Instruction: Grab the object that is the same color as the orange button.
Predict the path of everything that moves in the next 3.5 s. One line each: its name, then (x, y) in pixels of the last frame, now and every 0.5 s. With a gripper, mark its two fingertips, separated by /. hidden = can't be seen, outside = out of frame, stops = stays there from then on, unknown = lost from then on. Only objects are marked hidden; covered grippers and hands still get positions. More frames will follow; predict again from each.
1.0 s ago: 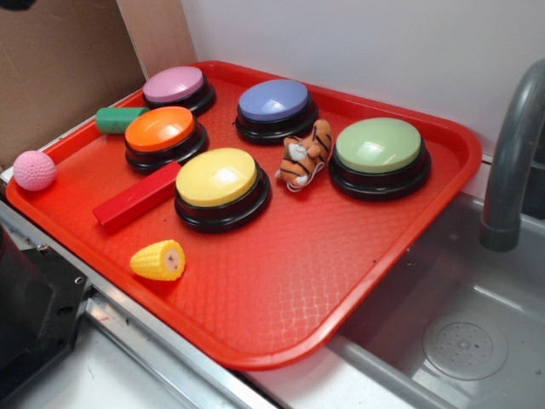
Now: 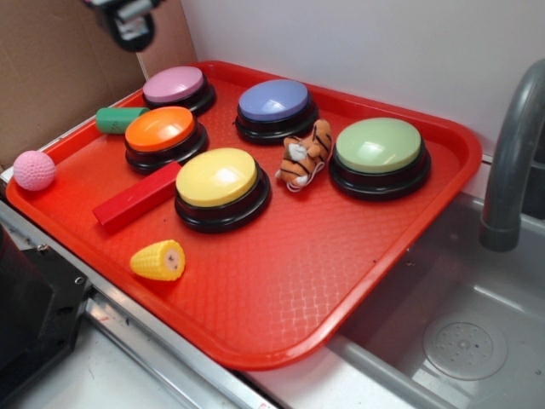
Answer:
orange plush tiger: (305, 156) (305, 156) (305, 156) (305, 156) (305, 155) (303, 153) (295, 152) (239, 108)
yellow button with black base: (222, 189) (222, 189) (222, 189) (222, 189) (222, 189) (222, 189) (222, 189) (208, 199)
robot's right gripper: (119, 9)/(147, 39) (242, 42)/(262, 85) (290, 95)/(307, 139) (314, 122)/(326, 167) (323, 128)/(330, 176) (327, 141)/(332, 187) (314, 151)/(318, 182) (246, 98)/(264, 115)

